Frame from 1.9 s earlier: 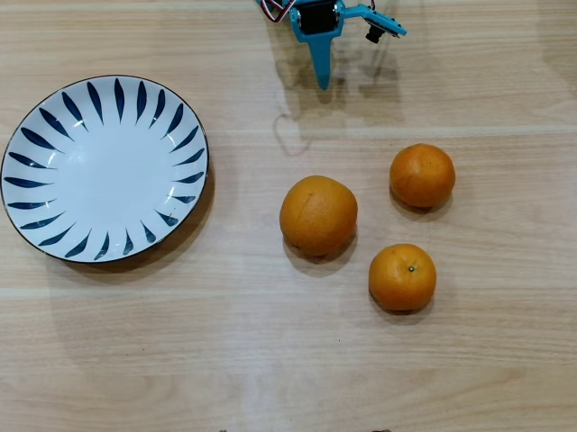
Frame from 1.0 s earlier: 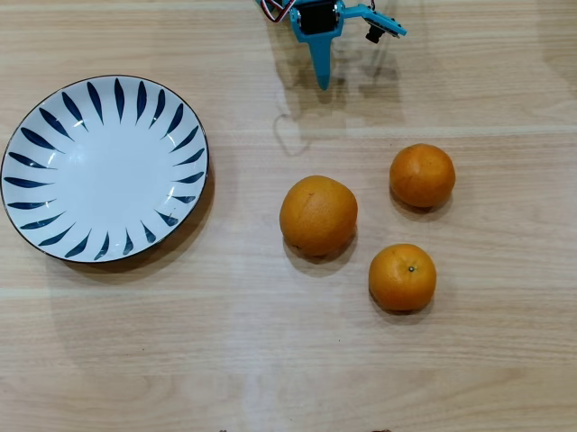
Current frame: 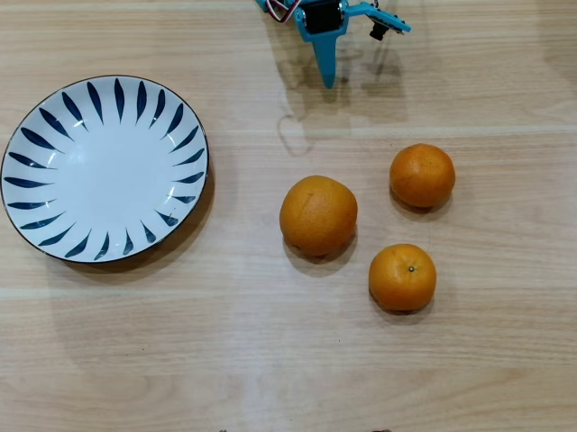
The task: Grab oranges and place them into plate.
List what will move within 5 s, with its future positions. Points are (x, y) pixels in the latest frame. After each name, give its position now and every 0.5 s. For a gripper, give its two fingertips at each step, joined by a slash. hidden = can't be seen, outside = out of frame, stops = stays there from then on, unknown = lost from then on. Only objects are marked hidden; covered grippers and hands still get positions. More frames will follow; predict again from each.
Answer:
large orange: (318, 216) (318, 216) (318, 216) (318, 216) (318, 216) (318, 216) (318, 216) (318, 216) (296, 208) (240, 188) (183, 168)
gripper: (327, 90)/(327, 90) (324, 82)/(324, 82) (352, 98)/(352, 99) (374, 143)/(374, 143) (373, 150)/(336, 163) (382, 151)/(320, 160) (373, 183)/(310, 182) (362, 213)/(297, 210) (353, 223)/(290, 218) (352, 225)/(303, 221) (298, 210)/(239, 208)

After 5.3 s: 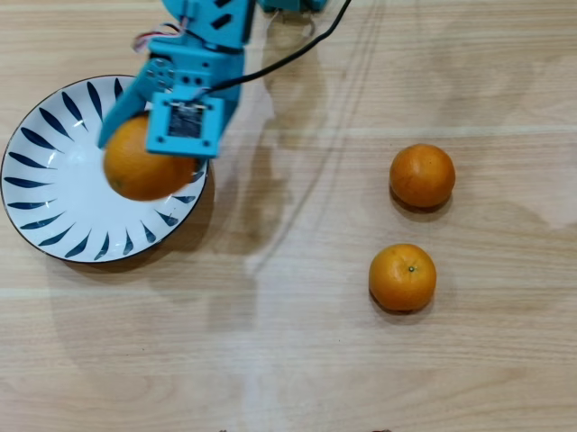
large orange: (150, 156) (124, 139) (98, 123) (84, 113) (90, 111) stops
gripper: (191, 174)/(131, 163) (125, 143)/(74, 125) (118, 129)/(69, 111) (127, 126)/(53, 99) (256, 177)/(200, 173) (417, 190)/(365, 204) (451, 241)/(393, 261) (451, 272)/(395, 288) (442, 274)/(389, 289) (439, 276)/(391, 289) (439, 277)/(396, 288)

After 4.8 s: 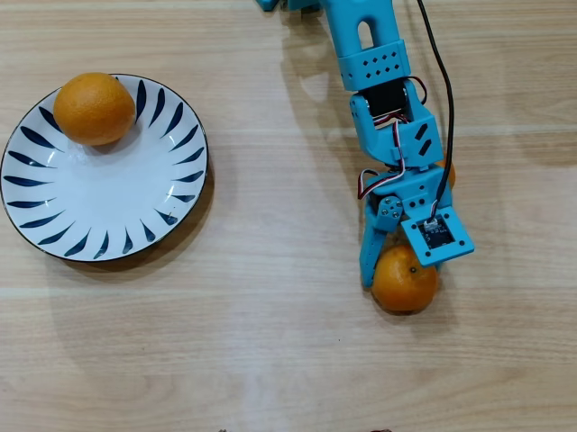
small orange with green stem: (404, 278) (381, 256) (313, 214) (233, 167) (168, 132) (168, 146) stops
gripper: (439, 277)/(395, 288) (433, 267)/(386, 279) (286, 196)/(235, 196) (203, 132)/(160, 120) (203, 126)/(142, 110) (281, 140)/(211, 141) (408, 118)/(384, 129) (475, 112)/(436, 140) (469, 151)/(422, 178) (453, 176)/(404, 199) (450, 178)/(408, 197)

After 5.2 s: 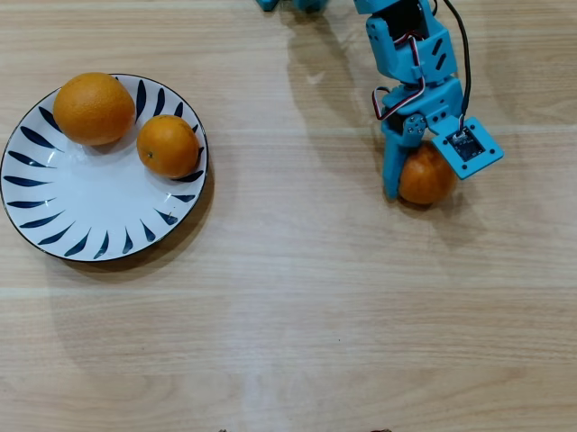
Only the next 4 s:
small darker orange: (425, 173) (362, 173) (199, 169) (99, 186) (79, 214) (94, 221) stops
gripper: (449, 179)/(412, 196) (429, 193)/(390, 209) (203, 188)/(149, 177) (95, 219)/(47, 201) (107, 211)/(13, 175) (170, 170)/(167, 169) (284, 100)/(284, 100) (295, 93)/(295, 93) (301, 93)/(301, 94)

